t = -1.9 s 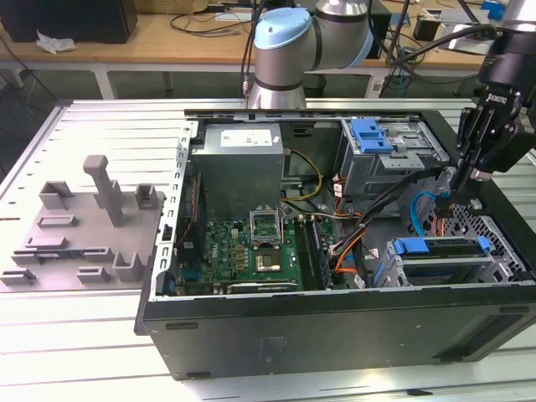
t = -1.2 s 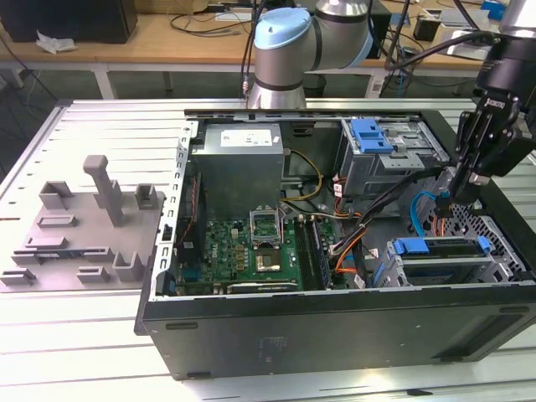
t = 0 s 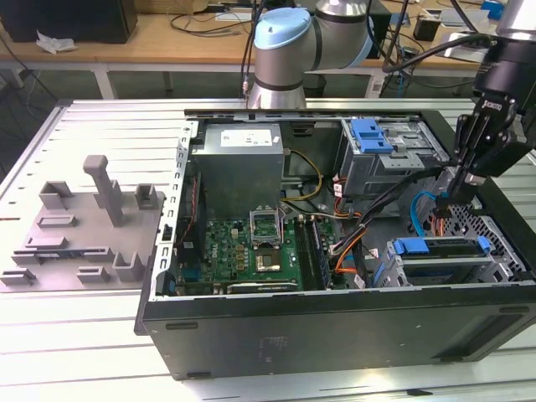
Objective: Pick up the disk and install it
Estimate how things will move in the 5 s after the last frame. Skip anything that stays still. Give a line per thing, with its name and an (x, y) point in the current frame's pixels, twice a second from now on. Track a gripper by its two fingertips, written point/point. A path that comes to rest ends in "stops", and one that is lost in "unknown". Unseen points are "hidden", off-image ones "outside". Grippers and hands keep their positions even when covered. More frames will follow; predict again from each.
black SATA power connector: (451, 203) (451, 204) (450, 205) (449, 205) (448, 206) (449, 207) (452, 207) (456, 208) (459, 211) stops
gripper: (459, 196)/(463, 200) (460, 197)/(462, 199) (457, 197)/(460, 199) (455, 198)/(458, 201) (456, 200)/(458, 203) (458, 201)/(460, 204) (458, 201)/(460, 204) (464, 200)/(466, 203) (463, 209)/(465, 212) stops

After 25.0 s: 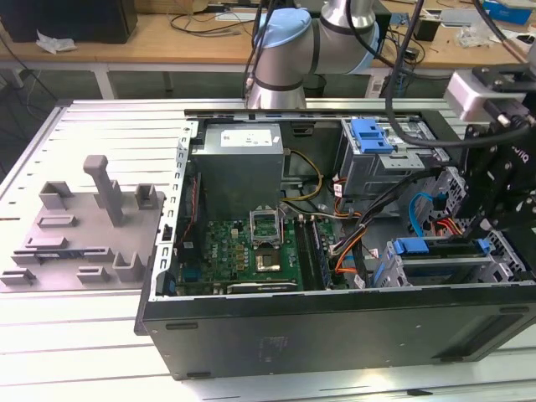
gripper: (465, 217)/(476, 235) (471, 209)/(482, 228) (475, 204)/(486, 222) (475, 203)/(487, 221) (476, 202)/(488, 220) (476, 202)/(488, 220) (475, 200)/(487, 217) (474, 198)/(487, 213) (471, 193)/(485, 206) (468, 185)/(481, 197) (461, 185)/(474, 196)

